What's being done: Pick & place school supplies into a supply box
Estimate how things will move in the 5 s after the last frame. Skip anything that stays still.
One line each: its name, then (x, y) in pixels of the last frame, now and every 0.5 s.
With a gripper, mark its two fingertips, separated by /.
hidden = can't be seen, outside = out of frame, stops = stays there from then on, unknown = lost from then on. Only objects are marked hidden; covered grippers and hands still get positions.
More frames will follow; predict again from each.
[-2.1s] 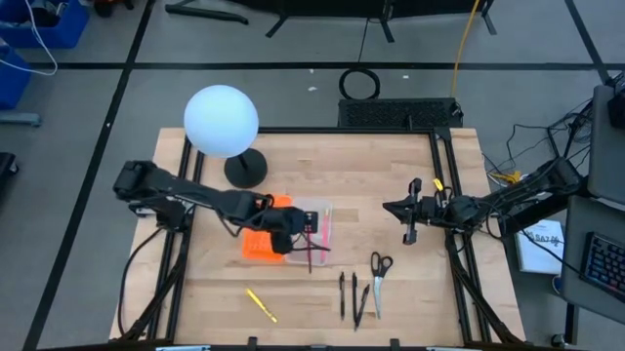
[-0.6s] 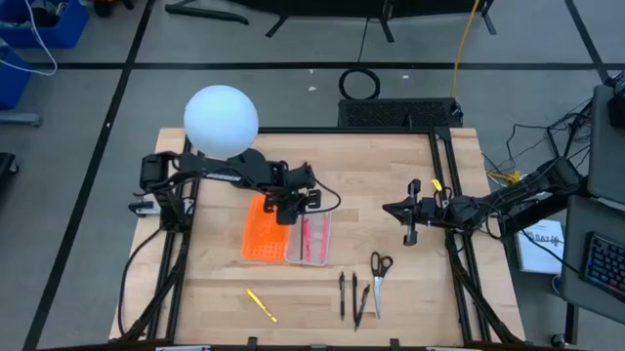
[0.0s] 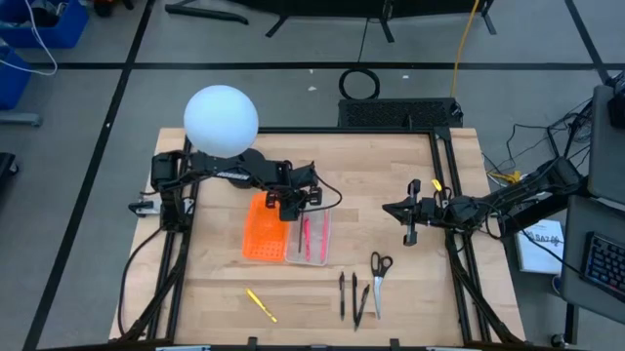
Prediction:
dark red pen: (301, 226) (303, 223) (305, 226) (308, 229) (310, 230) (318, 231) stops
robot's left gripper: (303, 206)/(302, 207) (303, 205)/(301, 205) (306, 204)/(302, 204) (311, 207)/(306, 208) (314, 210)/(306, 212) (313, 215)/(304, 217) (280, 240)/(279, 241) (289, 288)/(288, 289) (277, 287)/(275, 291) (274, 300)/(269, 311) (270, 305)/(265, 317)

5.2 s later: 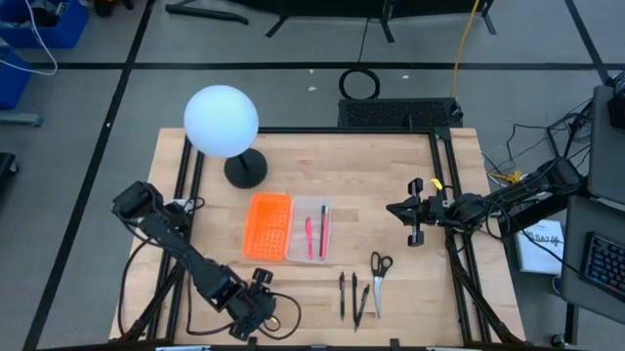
yellow utility knife: (262, 305) hidden hidden hidden hidden hidden (302, 235) hidden hidden hidden (294, 229)
robot's left gripper: (271, 304)/(266, 316) (270, 306)/(265, 317) (267, 307)/(262, 317) (264, 306)/(260, 311) (261, 306)/(260, 308) (279, 271)/(277, 272) (302, 241)/(300, 241) (303, 239)/(302, 239) (294, 229)/(292, 229) (296, 230)/(290, 231) (298, 233)/(293, 235)

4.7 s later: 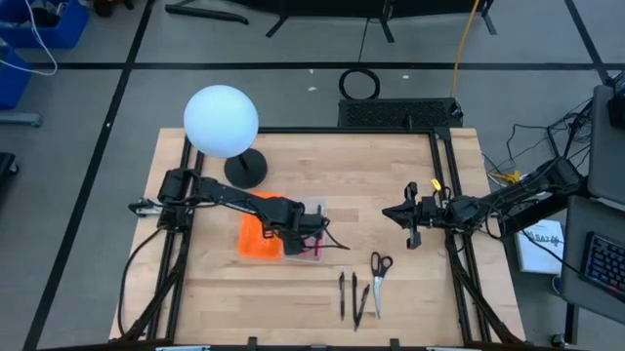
robot's left gripper: (299, 227)/(293, 228) (282, 240)/(282, 241) (266, 230)/(266, 230) (251, 221)/(251, 221) (247, 218)/(247, 218) (251, 202)/(251, 203) (251, 202)/(251, 203) (251, 213)/(250, 214) stops
robot's right gripper: (382, 210)/(382, 210) (380, 212)/(380, 212) (380, 214)/(380, 214) (380, 214)/(380, 214) (376, 220)/(376, 220) (371, 215)/(371, 215) (357, 248)/(357, 248) (367, 254)/(367, 254) (377, 262)/(379, 262) (373, 261)/(382, 259) (378, 261)/(387, 260)

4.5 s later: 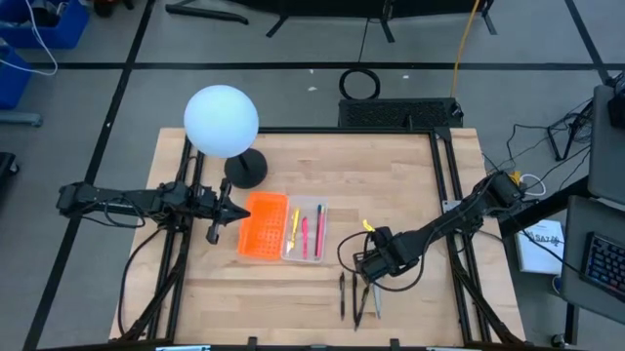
black-handled scissors: (379, 281) (379, 280) (379, 280) (379, 270) (380, 258) (349, 242) (318, 225) (300, 217) (305, 223) (308, 226) (309, 228)
robot's right gripper: (373, 261)/(382, 259) (378, 261)/(387, 260) (379, 264)/(386, 262) (386, 265)/(389, 264) (377, 247)/(379, 247) (344, 220)/(345, 220) (317, 204)/(318, 205) (295, 203)/(296, 203) (308, 204)/(309, 204) (307, 208)/(310, 207) (307, 208)/(314, 208)

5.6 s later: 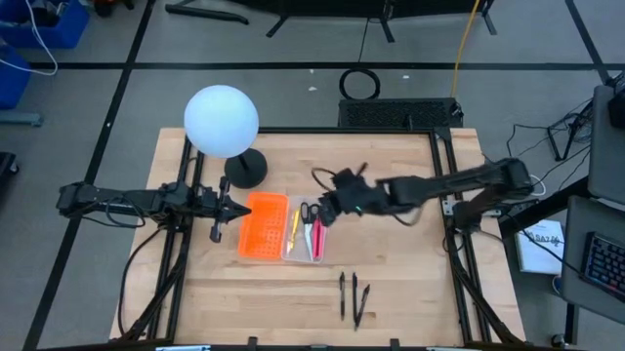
robot's left gripper: (252, 210)/(252, 212) (252, 208)/(252, 209) (252, 209)/(252, 210) (252, 205)/(252, 206) (275, 214)/(275, 215) (325, 266)/(325, 267) (343, 297)/(343, 297) (322, 286)/(322, 286) (278, 244)/(278, 244) (251, 213)/(251, 213) (244, 199)/(245, 200)
robot's right gripper: (318, 198)/(322, 195) (341, 231)/(341, 230) (367, 205)/(367, 205) (380, 204)/(380, 204) (382, 202)/(382, 202) (383, 201)/(383, 201) (384, 199)/(384, 199) (384, 199)/(384, 199) (384, 198)/(384, 198) (385, 197)/(385, 197) (365, 207)/(365, 207)

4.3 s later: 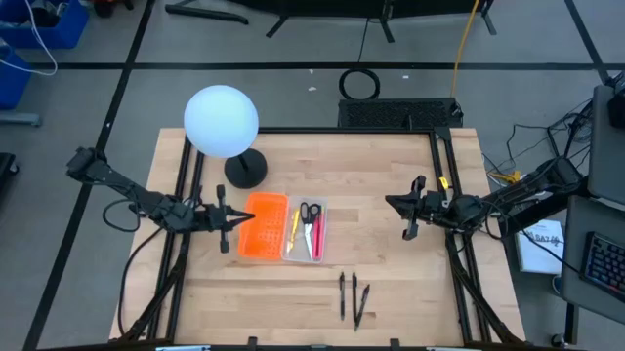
black pen: (362, 307) hidden hidden hidden hidden (362, 307) (366, 308) (374, 302) (376, 291) (358, 259) (327, 237)
robot's left gripper: (255, 215)/(255, 216) (248, 208)/(248, 209) (244, 198)/(244, 199) (242, 192)/(242, 194) stops
robot's right gripper: (385, 197)/(385, 197) (375, 196)/(375, 196) (360, 254)/(360, 254) (351, 318)/(351, 318) (361, 309)/(365, 308) (362, 301)/(372, 300) (371, 297)/(378, 295) (381, 283)/(383, 282) (374, 274)/(375, 273) (353, 249)/(355, 249) (318, 208)/(320, 208)

